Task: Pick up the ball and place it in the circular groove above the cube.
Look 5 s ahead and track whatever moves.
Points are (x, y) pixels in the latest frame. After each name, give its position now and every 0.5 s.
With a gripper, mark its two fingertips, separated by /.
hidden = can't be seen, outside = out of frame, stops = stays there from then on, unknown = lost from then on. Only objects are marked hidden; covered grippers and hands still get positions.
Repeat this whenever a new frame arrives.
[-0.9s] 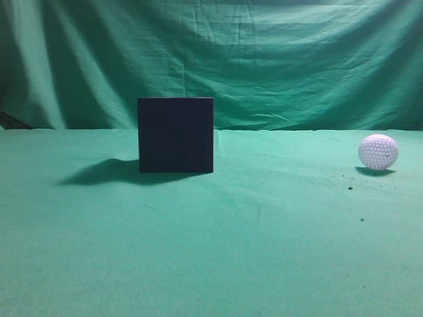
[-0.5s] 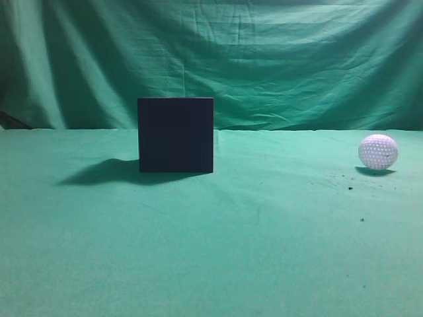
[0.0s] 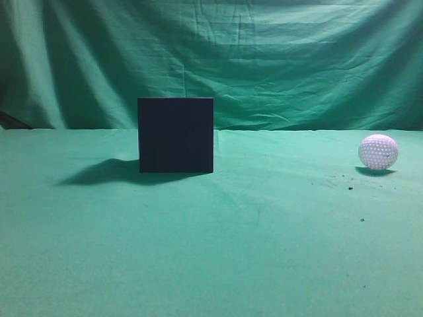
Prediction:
white golf ball: (378, 152) (378, 152) (378, 152) (378, 152) (378, 152) (360, 126) (336, 93) (312, 59) (256, 67) (199, 77) (178, 85)
robot's right gripper: outside outside outside outside (400, 76)/(418, 78) (344, 135)/(386, 135) (351, 165)/(378, 163) (300, 81)/(320, 84) (147, 52)/(170, 58) (154, 85)/(175, 87) (146, 90)/(182, 93)

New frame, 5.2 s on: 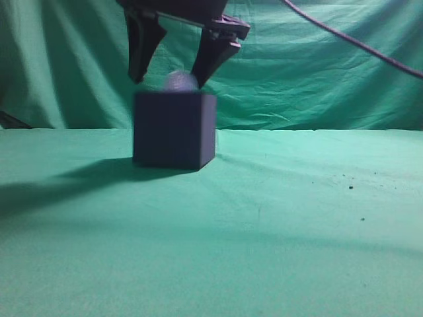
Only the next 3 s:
white golf ball: (180, 88) (172, 98) stops
robot's right gripper: (143, 81)/(182, 84) outside outside outside stops

